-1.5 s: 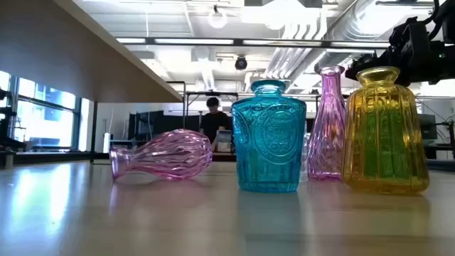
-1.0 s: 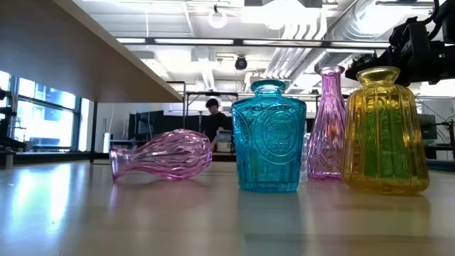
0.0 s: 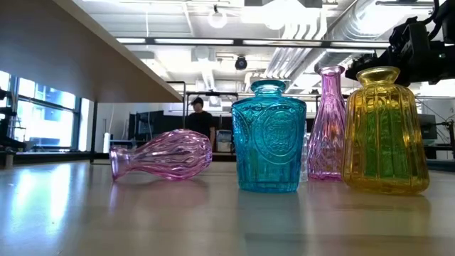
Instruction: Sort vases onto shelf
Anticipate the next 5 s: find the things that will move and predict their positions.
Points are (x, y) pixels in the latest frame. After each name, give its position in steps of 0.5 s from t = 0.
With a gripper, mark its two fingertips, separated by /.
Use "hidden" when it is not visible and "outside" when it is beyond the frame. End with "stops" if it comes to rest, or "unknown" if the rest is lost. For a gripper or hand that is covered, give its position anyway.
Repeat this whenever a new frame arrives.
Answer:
robot's right gripper: (344, 76)/(344, 76) (344, 76)/(344, 76) (344, 76)/(344, 76) (344, 76)/(344, 76) (344, 76)/(344, 76) (344, 76)/(344, 76) (344, 76)/(344, 76) (348, 41)/(348, 41) (362, 12)/(362, 12) outside outside

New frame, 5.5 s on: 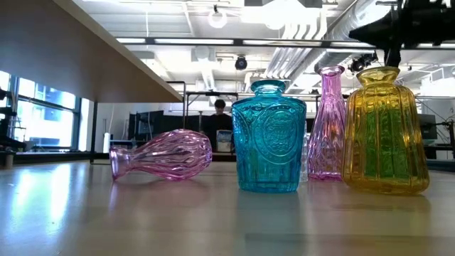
robot's left gripper: (125, 73)/(125, 68) (125, 74)/(124, 69) (125, 74)/(124, 69) (125, 75)/(125, 70) (125, 75)/(125, 70) (126, 67)/(126, 57) (126, 31)/(122, 14) outside outside outside outside
robot's right gripper: (346, 38)/(346, 38) (345, 69)/(345, 69) (357, 18)/(357, 18) outside outside outside outside outside (262, 13)/(262, 13) (267, 21)/(267, 21) (288, 31)/(288, 31)

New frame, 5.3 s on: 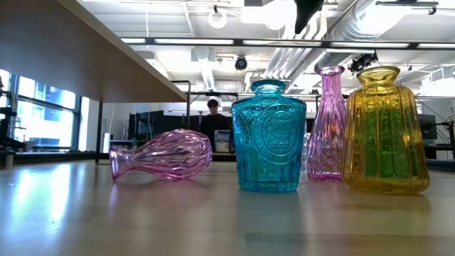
robot's left gripper: outside outside outside (160, 1)/outside (136, 8)/outside (132, 12)/(131, 4) (133, 12)/(132, 4) (133, 12)/(132, 4) (132, 10)/(131, 2) (132, 9)/(130, 1) (132, 5)/outside
robot's right gripper: (297, 34)/(297, 34) (306, 79)/(306, 79) (299, 37)/(299, 37) (295, 11)/(295, 11) (315, 38)/(313, 51) (333, 49)/(329, 63) (326, 64)/(324, 76) (326, 67)/(324, 78) (328, 80)/(325, 90) (327, 92)/(325, 96) (327, 92)/(326, 93)

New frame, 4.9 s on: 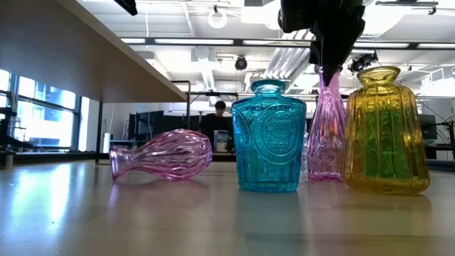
tall tapered pink glass vase: (328, 125) (302, 92) (268, 58) (204, 36) (171, 21) (164, 30) (162, 41) (166, 44) (172, 46) (169, 49) (166, 52)
robot's left gripper: (133, 7)/outside outside outside outside (119, 9)/outside (132, 14)/(132, 6) (141, 23)/(143, 16) (140, 53)/(141, 49) (147, 52)/(149, 47) (145, 53)/(147, 47) (152, 49)/(156, 43)
robot's right gripper: (326, 94)/(326, 95) (317, 64)/(317, 64) (281, 20)/(281, 20) outside outside (185, 9)/(185, 9) (185, 15)/(185, 15) (189, 15)/(189, 15) (185, 9)/(185, 9) (165, 8)/(165, 8) (162, 16)/(162, 16)

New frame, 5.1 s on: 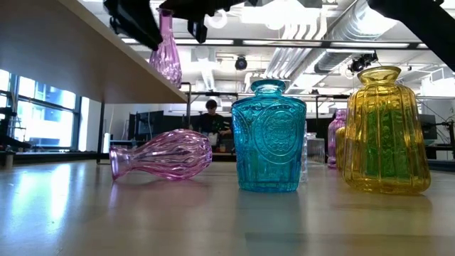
robot's left gripper: (157, 43)/(161, 36) (167, 35)/(172, 28) (168, 35)/(174, 27) (173, 29)/(180, 21) (171, 24)/(179, 16) (172, 24)/(179, 16) (172, 24)/(179, 15) (172, 24)/(179, 15) outside outside outside
robot's right gripper: (163, 17)/(163, 17) (163, 19)/(163, 19) (164, 20)/(164, 20) (165, 20)/(165, 24) (164, 19)/(164, 24) (162, 15)/(163, 22) (158, 6)/(159, 15) (163, 9)/(164, 17) (211, 35)/(214, 39) (205, 57)/(205, 57) (189, 50)/(189, 50)

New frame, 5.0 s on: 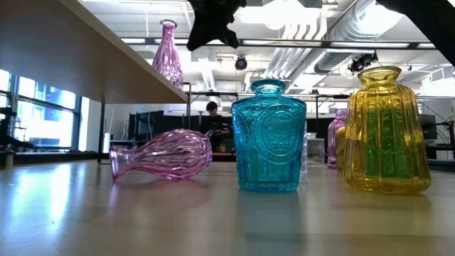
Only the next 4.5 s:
tall tapered pink glass vase: (167, 58) (166, 58) (161, 58) (151, 58) (138, 58) (131, 58) stops
robot's right gripper: (189, 50)/(189, 50) (179, 65)/(179, 65) (179, 68)/(179, 68) (166, 60)/(166, 60) (146, 64)/(146, 64) (137, 61)/(137, 61) (133, 55)/(133, 55) (124, 53)/(124, 53) (131, 65)/(131, 65) (136, 69)/(136, 69)

